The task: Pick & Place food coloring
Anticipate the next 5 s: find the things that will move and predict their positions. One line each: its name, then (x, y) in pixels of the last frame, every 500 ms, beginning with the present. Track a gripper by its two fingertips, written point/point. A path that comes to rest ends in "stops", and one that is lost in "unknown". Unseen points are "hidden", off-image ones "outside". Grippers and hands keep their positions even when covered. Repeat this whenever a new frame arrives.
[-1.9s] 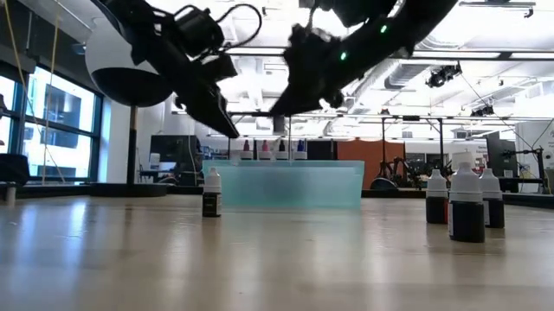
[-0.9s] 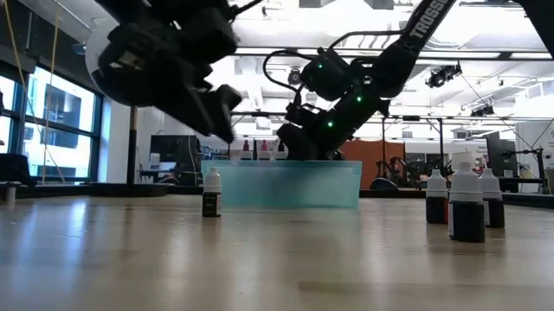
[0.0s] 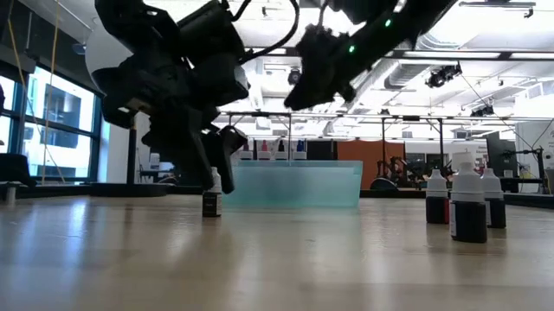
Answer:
dark food coloring bottle: (212, 193) (249, 144) (265, 139) hidden hidden hidden hidden hidden hidden hidden hidden
red food coloring bottle: (437, 197) (437, 197) (437, 197) (437, 197) (437, 197) (437, 197) (419, 182) (357, 128) hidden hidden hidden
robot's left gripper: (229, 190)/(212, 187) (243, 160)/(241, 160) (270, 135)/(269, 134) (268, 174)/(267, 174) (275, 168)/(275, 169) (273, 167)/(275, 169) (285, 151)/(288, 152) (293, 129)/(295, 129) (266, 122)/(268, 119) (242, 104)/(244, 98) (240, 101)/(241, 95)
robot's right gripper: (285, 105)/(291, 108) (295, 57)/(299, 64) (338, 62)/(336, 71) (378, 122)/(370, 129) (420, 159)/(407, 168) (442, 187)/(426, 193) (425, 203)/(418, 205) (332, 128)/(334, 129) (304, 167)/(308, 168) (294, 180)/(300, 180) (344, 114)/(346, 120)

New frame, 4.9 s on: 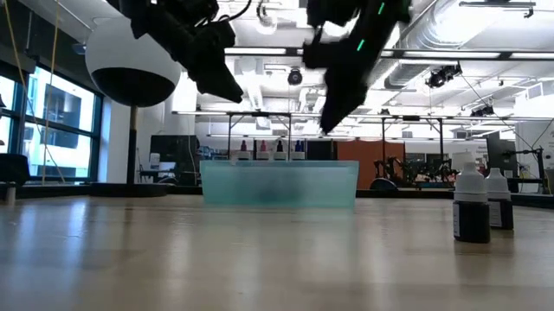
dark food coloring bottle: (498, 200) (487, 199) (477, 199) hidden hidden hidden (394, 166) hidden hidden hidden hidden
robot's left gripper: (240, 101)/(241, 95) (239, 102)/(241, 96) (239, 102)/(241, 96) (239, 102)/(241, 96) (236, 105)/(238, 99) (236, 105)/(237, 99) (234, 105)/(236, 99) (228, 110)/(229, 105) (222, 114)/(225, 111) (220, 134)/(221, 130) (223, 131)/(226, 126)
robot's right gripper: (321, 131)/(323, 134) (451, 116)/(448, 128) (503, 201)/(502, 209) (495, 203)/(497, 208) (448, 200)/(450, 204) (453, 200)/(455, 203) (324, 128)/(327, 130) (322, 180)/(324, 181) (316, 167)/(320, 167) (348, 104)/(351, 108) (507, 126)/(504, 129)

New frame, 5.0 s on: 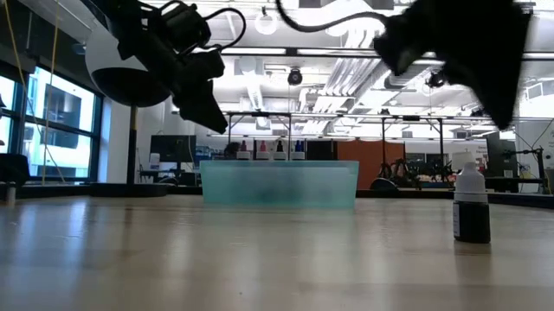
robot's left gripper: (223, 131)/(226, 126) (224, 131)/(226, 126) (227, 128)/(229, 122) (227, 127)/(230, 121) (227, 127)/(230, 121) (227, 127)/(230, 121) (227, 127)/(230, 121) (228, 126)/(231, 120) (238, 117)/(240, 111) (237, 117)/(239, 112) (234, 121)/(235, 117)
robot's right gripper: (507, 126)/(504, 129) outside outside outside outside outside outside outside (351, 140)/(355, 143) (340, 163)/(342, 164) (334, 182)/(336, 182)

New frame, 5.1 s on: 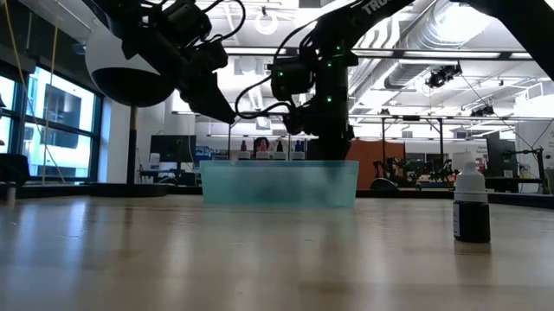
dark food coloring bottle with white label: (471, 203) (471, 203) (471, 203) (471, 203) (471, 203) (471, 203) (438, 157) (405, 111) (327, 154) hidden hidden
robot's left gripper: (233, 121)/(234, 117) (231, 119)/(231, 108) (251, 77)/(229, 62) (363, 80)/(346, 54) (479, 142)/(492, 128) (465, 177)/(485, 172) (479, 216)/(489, 217) (410, 103)/(413, 98) (328, 153)/(330, 152) (312, 193)/(314, 193) (313, 191)/(320, 187)
robot's right gripper: (333, 181)/(335, 181) (348, 91)/(352, 92) (404, 85)/(408, 89) (392, 120)/(395, 126) (393, 126)/(396, 131) (396, 123)/(399, 129) (396, 123)/(399, 129) (396, 123)/(399, 129) (400, 128)/(403, 133) (401, 129)/(404, 135) (423, 57)/(415, 70)

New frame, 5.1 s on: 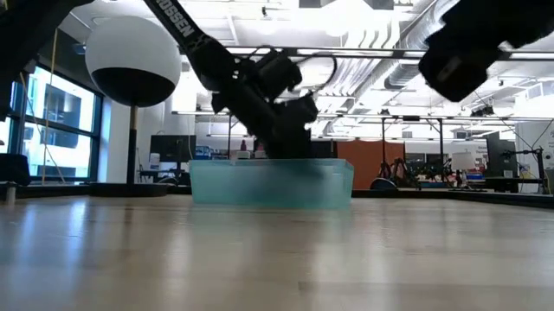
white-capped food coloring bottle: hidden hidden hidden hidden hidden hidden hidden (448, 156) (362, 139) hidden hidden
robot's left gripper: (318, 183)/(323, 178) (313, 107)/(314, 90) (308, 68)/(309, 48) (300, 80)/(302, 62) (298, 81)/(300, 64) (297, 83)/(296, 68) (294, 86)/(292, 72) (271, 91)/(270, 80) (228, 30)/(226, 15) (210, 39)/(207, 26) (210, 39)/(207, 26)
robot's right gripper: (442, 27)/(430, 44) outside outside/(503, 179) outside outside outside outside outside (306, 77)/(310, 78) (287, 160)/(290, 161) (273, 120)/(276, 123)

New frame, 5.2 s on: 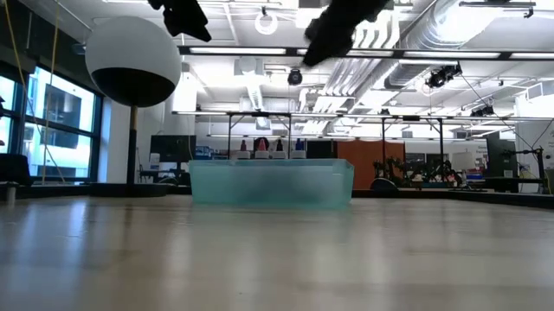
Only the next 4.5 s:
robot's right gripper: (310, 54)/(302, 69) outside outside outside outside (327, 11)/(323, 11) (281, 136)/(284, 137) (283, 180)/(284, 180) (280, 170)/(282, 170) outside/(361, 9)

